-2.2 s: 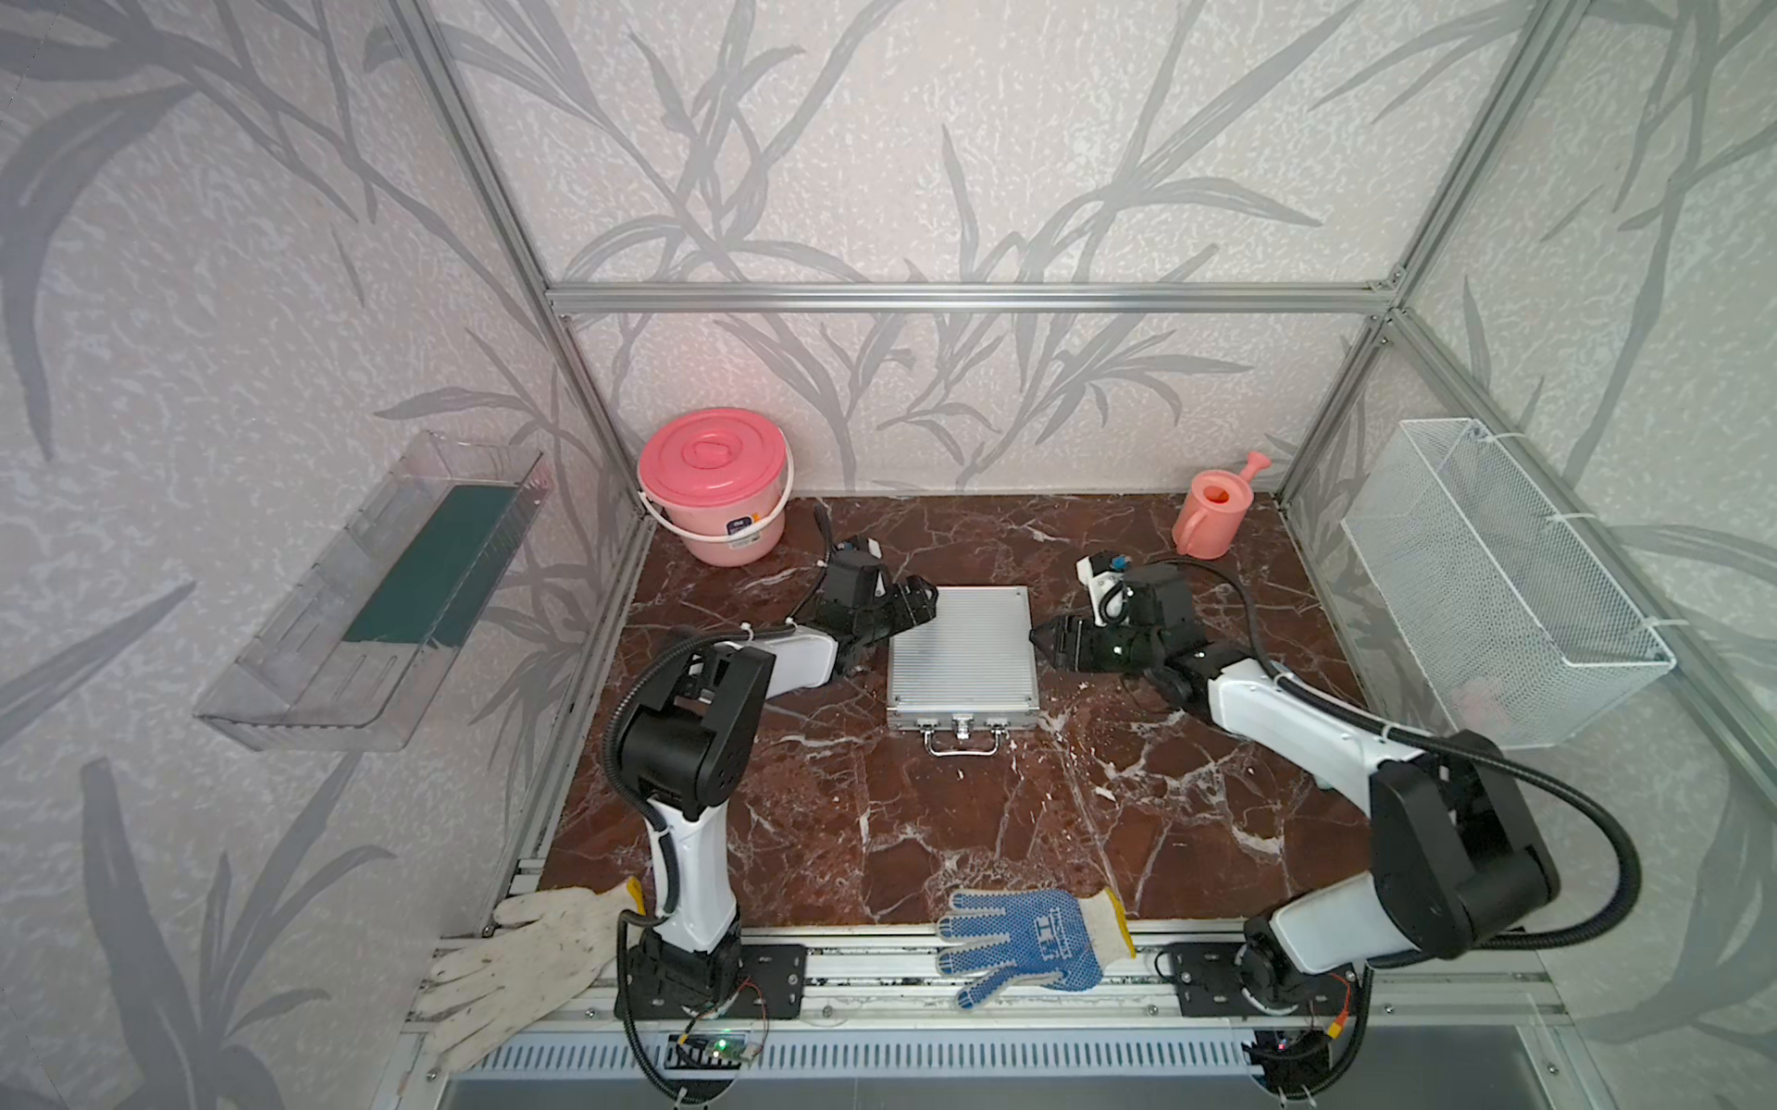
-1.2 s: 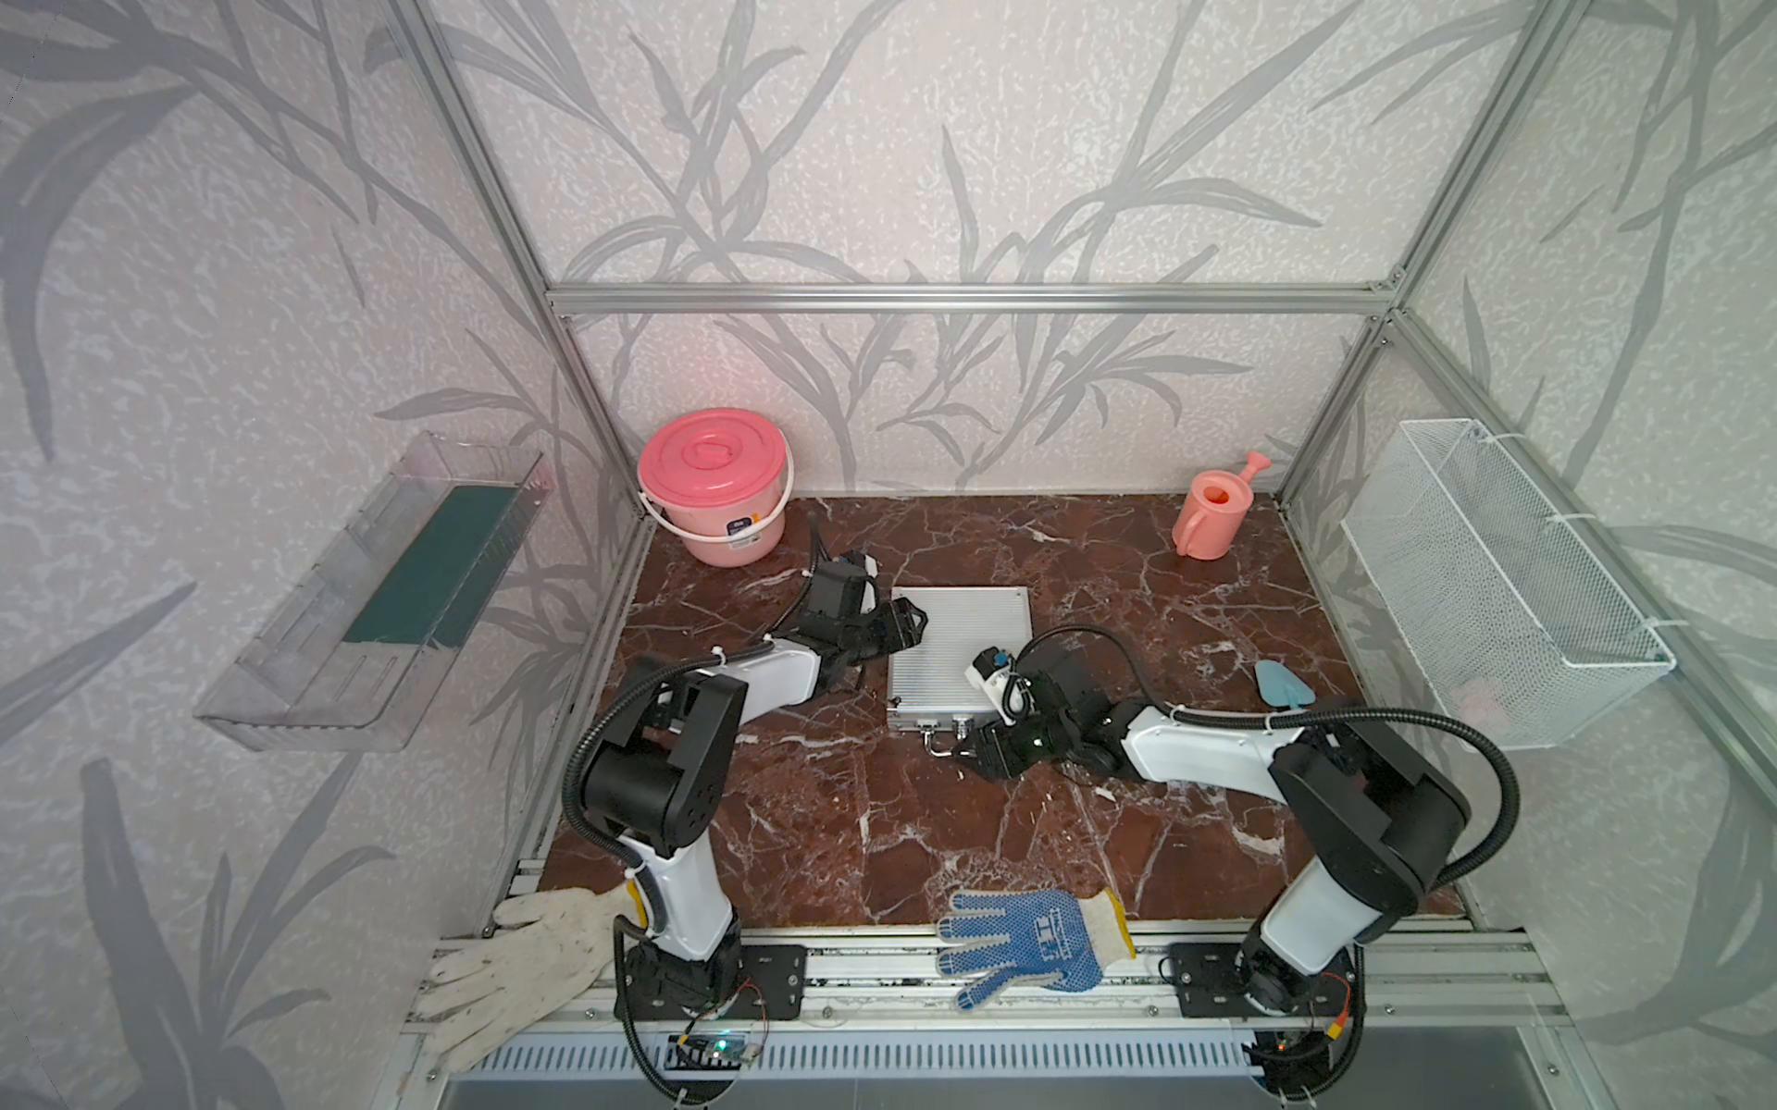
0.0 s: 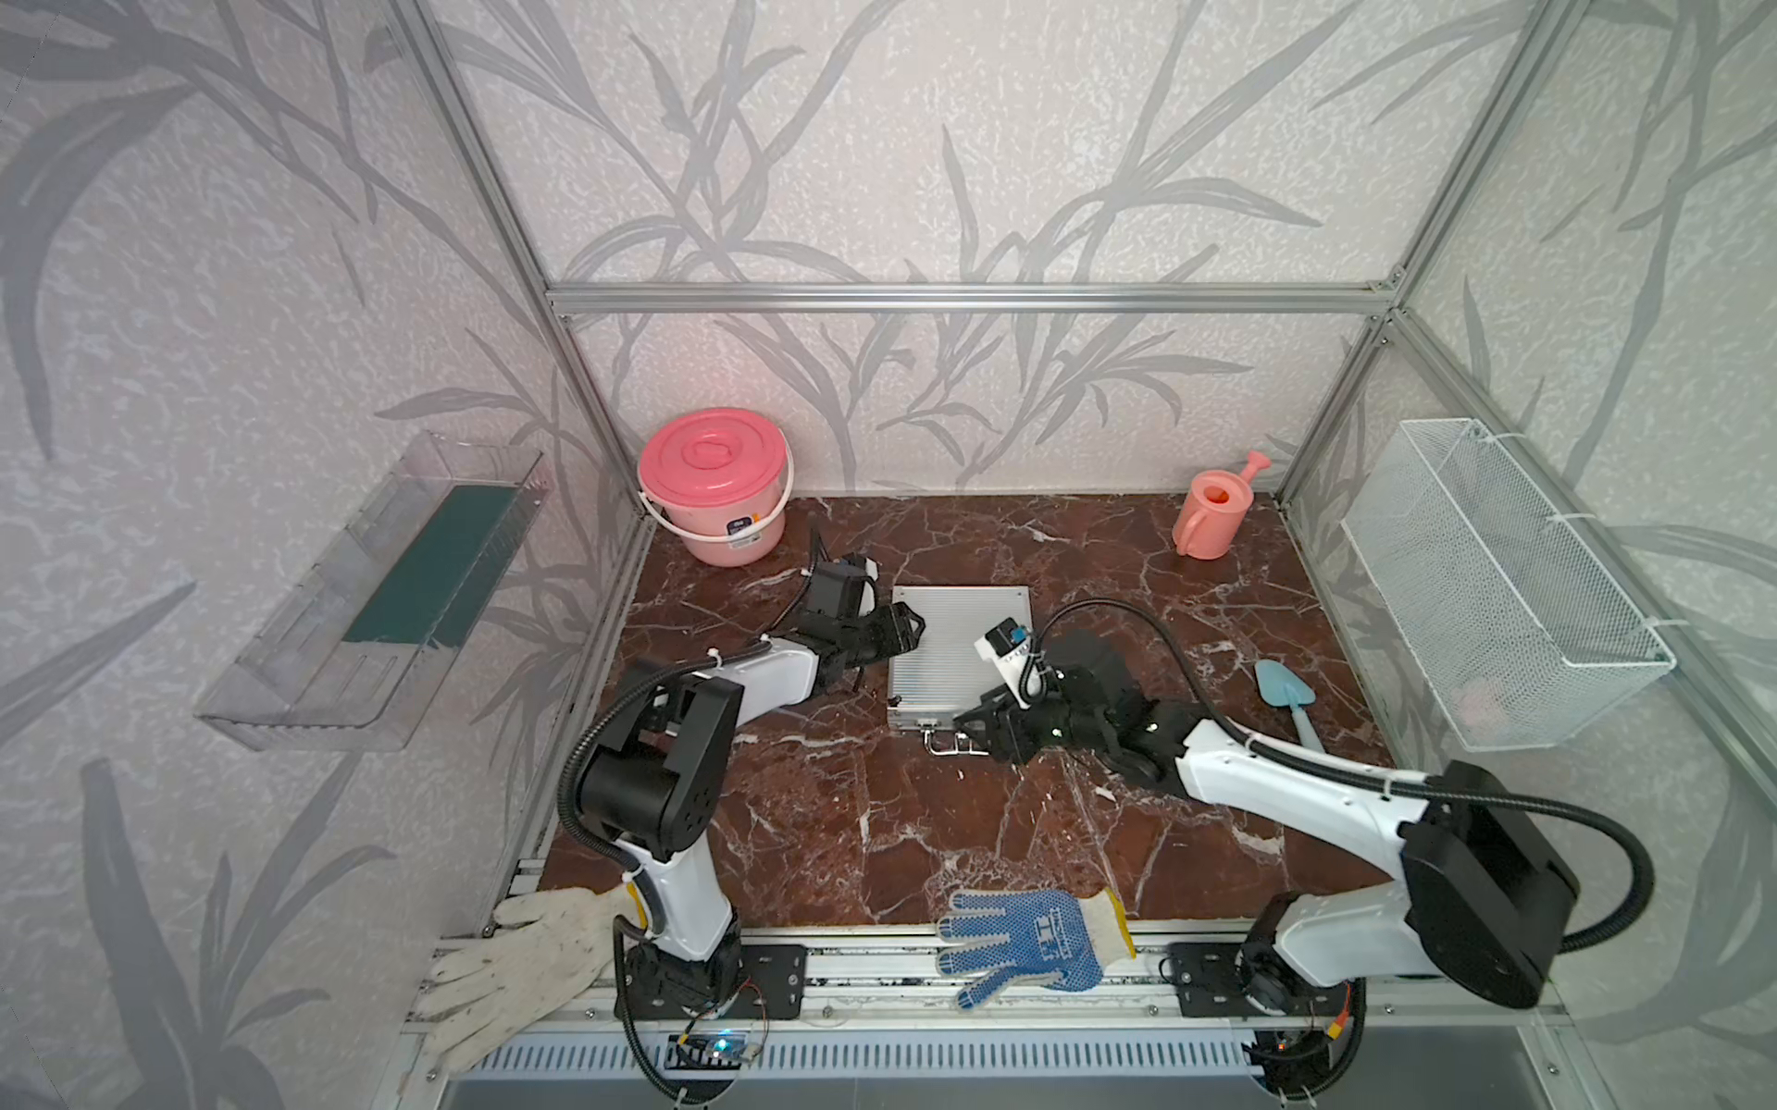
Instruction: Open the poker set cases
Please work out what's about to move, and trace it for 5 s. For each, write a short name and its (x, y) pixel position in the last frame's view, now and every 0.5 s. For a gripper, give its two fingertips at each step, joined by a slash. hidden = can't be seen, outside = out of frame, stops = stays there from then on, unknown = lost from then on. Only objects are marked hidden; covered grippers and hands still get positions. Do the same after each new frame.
robot's left gripper: (891, 634)/(924, 624) (858, 656)/(905, 644) (870, 695)/(913, 681) (888, 699)/(929, 687) (887, 685)/(928, 673) (888, 667)/(930, 655) (896, 652)/(937, 641) (874, 678)/(921, 666) (888, 688)/(933, 675) (886, 673)/(931, 659) (898, 647)/(943, 634)
robot's right gripper: (957, 722)/(982, 701) (1036, 673)/(1069, 669) (1016, 677)/(1043, 677) (1008, 686)/(1034, 689) (1006, 670)/(1031, 675) (1007, 666)/(1036, 673) (1019, 671)/(1048, 685) (1008, 681)/(1039, 692) (1002, 682)/(1032, 694) (1004, 664)/(1028, 679) (1012, 662)/(1042, 678)

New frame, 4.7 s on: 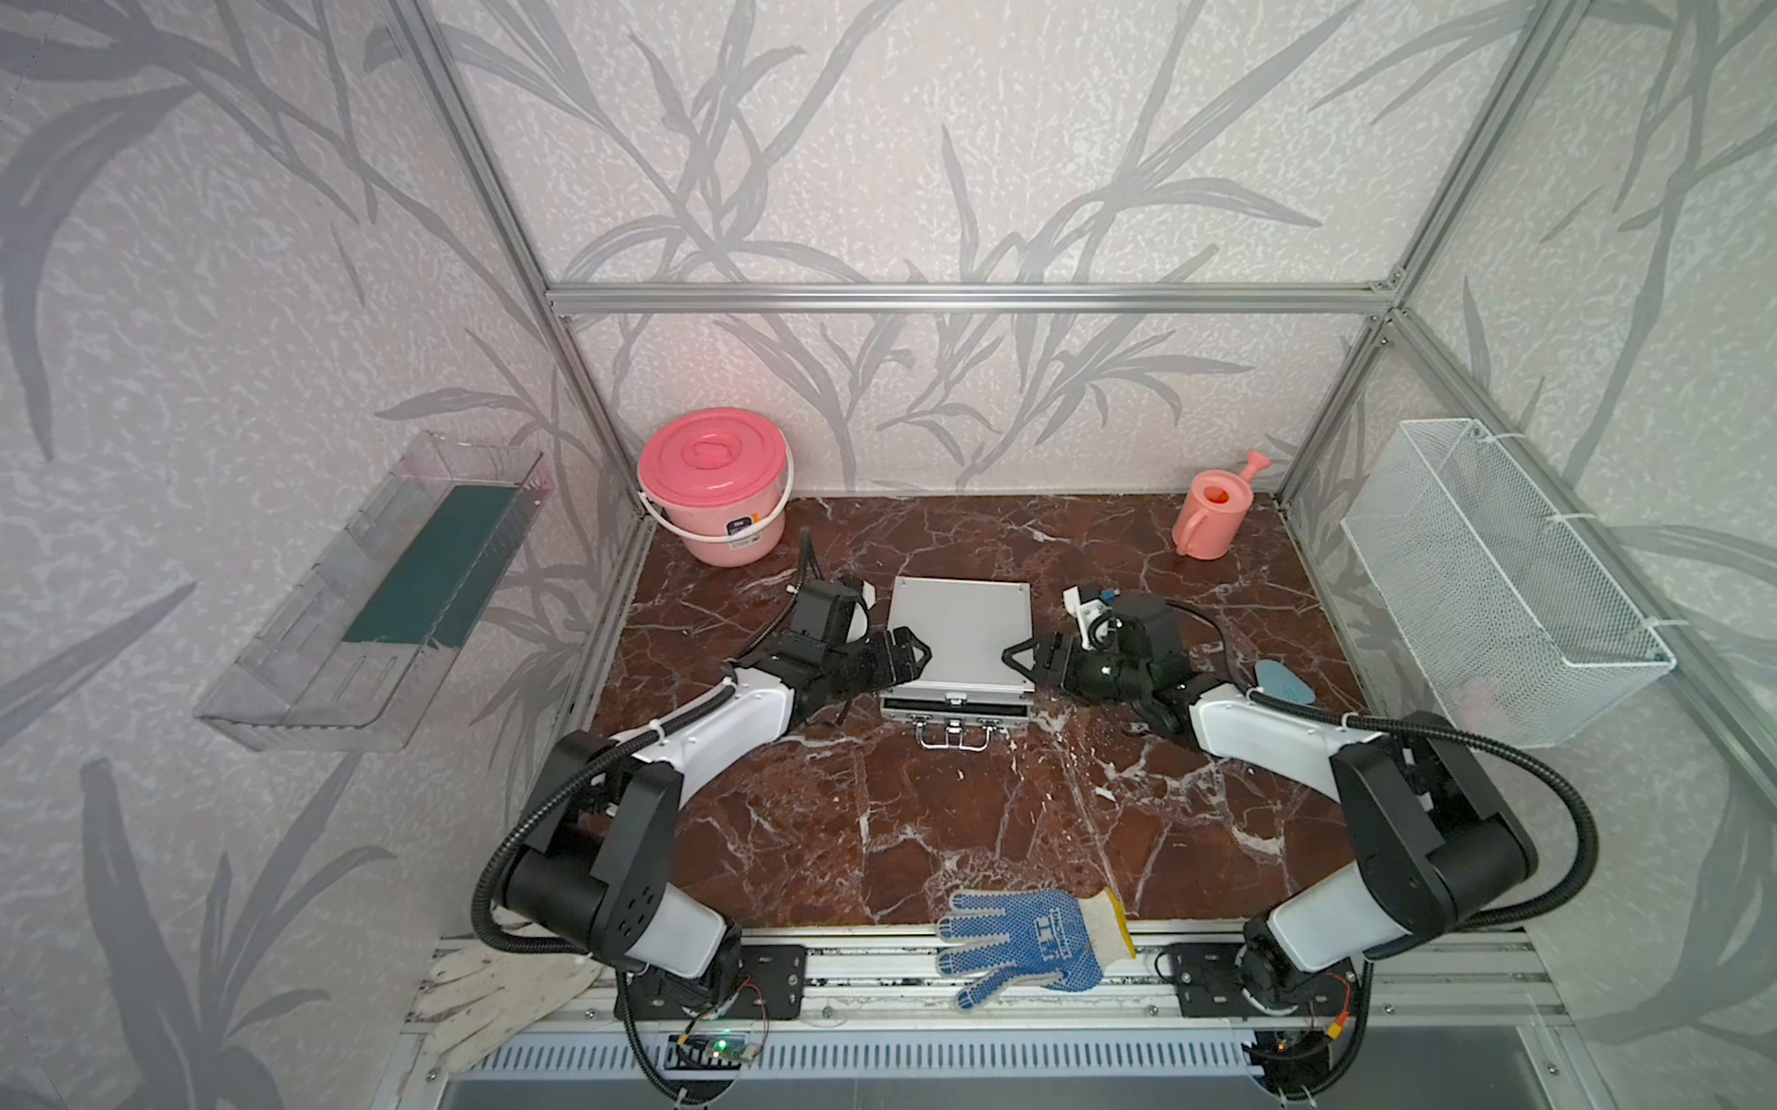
silver aluminium poker case: (958, 655) (966, 655) (966, 655) (966, 654) (963, 648) (963, 636) (958, 601) (958, 583) stops
robot's left gripper: (885, 668)/(931, 654) (906, 638)/(950, 626) (876, 679)/(924, 665) (893, 694)/(940, 681) (891, 647)/(939, 633) (891, 570)/(940, 556) (887, 509)/(933, 492) (884, 487)/(928, 470) (884, 471)/(927, 454) (878, 456)/(929, 443) (817, 456)/(877, 446)
robot's right gripper: (1002, 656)/(1030, 672) (1012, 671)/(1042, 688) (1011, 680)/(1046, 695) (1003, 676)/(1037, 690) (1002, 636)/(1034, 649) (1001, 562)/(1032, 574) (995, 495)/(1022, 510) (989, 470)/(1014, 485) (988, 468)/(1013, 484) (985, 470)/(1016, 486) (1004, 461)/(1039, 471)

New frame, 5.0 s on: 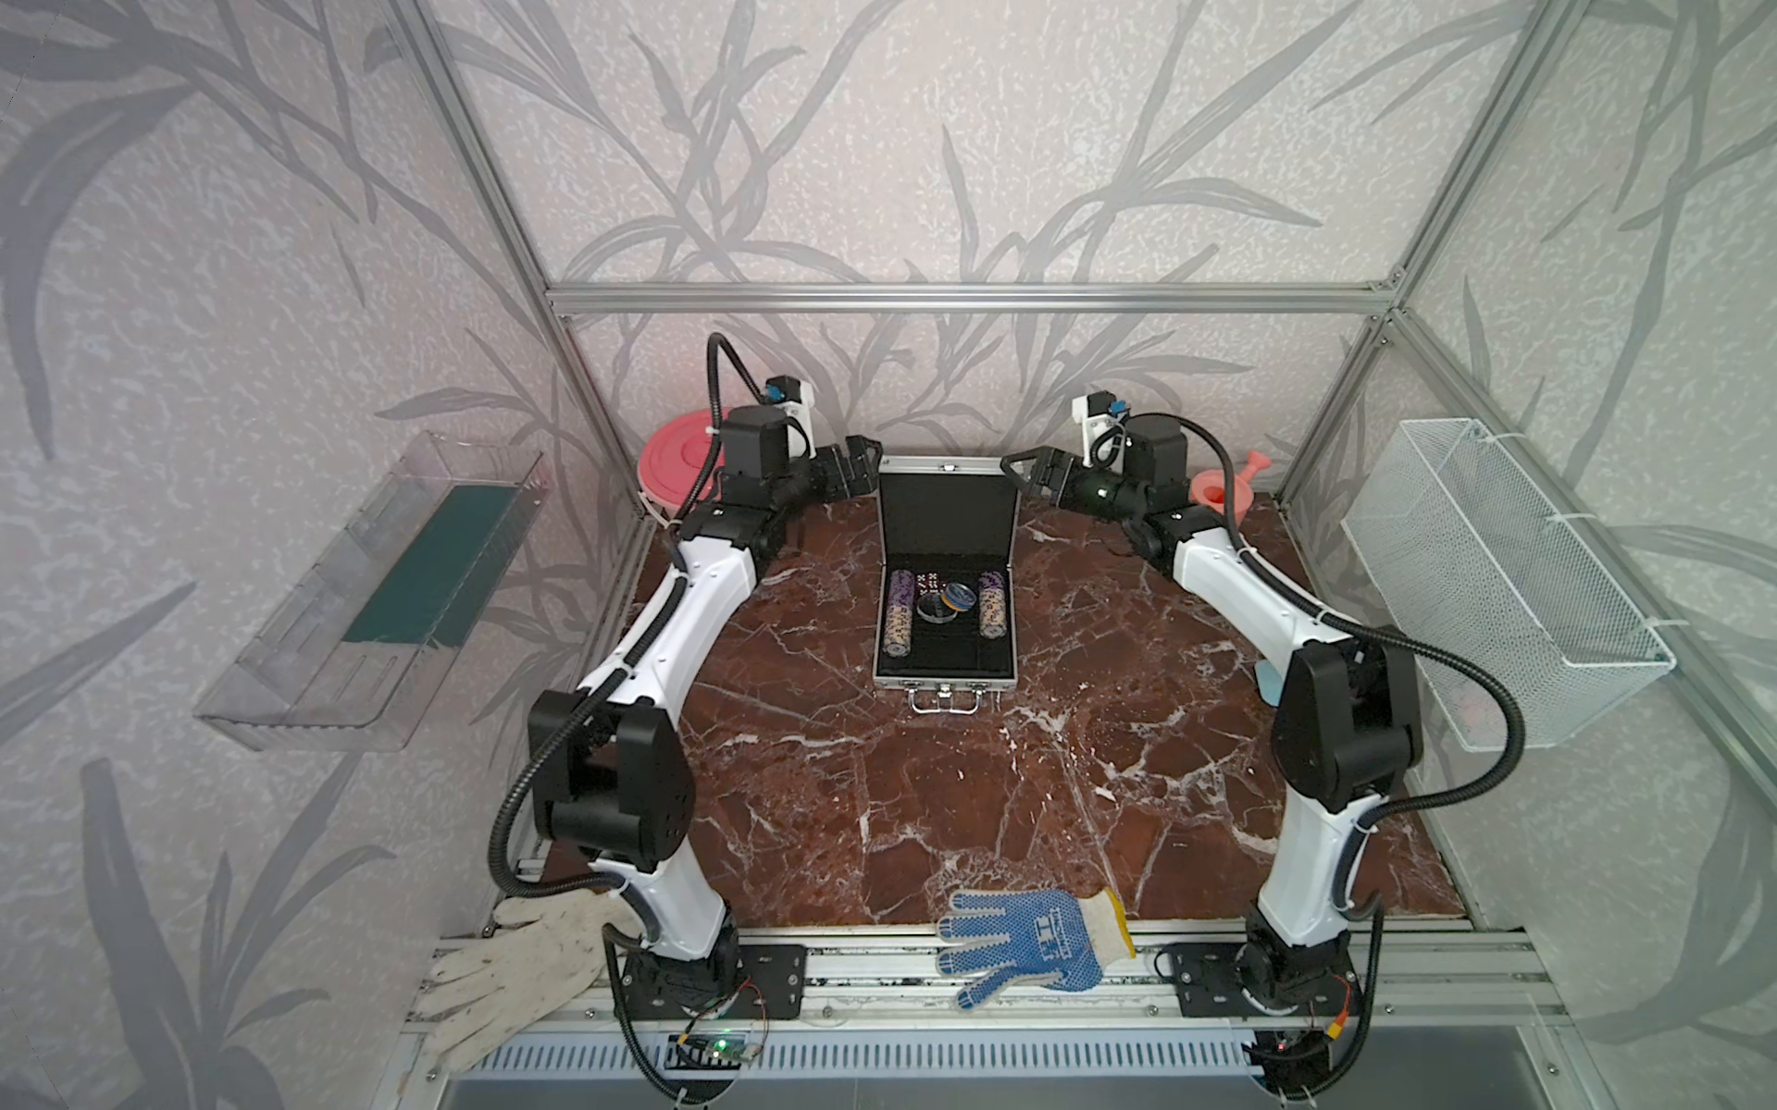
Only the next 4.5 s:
robot's left gripper: (817, 456)/(877, 446) (708, 564)/(775, 542) (677, 651)/(744, 631) (677, 667)/(747, 650) (694, 660)/(761, 648) stops
robot's right gripper: (1004, 461)/(1039, 471) (1078, 529)/(1133, 525) (1158, 659)/(1226, 660) (1152, 656)/(1221, 654) (1144, 646)/(1212, 642) (1142, 644)/(1209, 639) (1142, 644)/(1209, 639) (1133, 653)/(1198, 643) stops

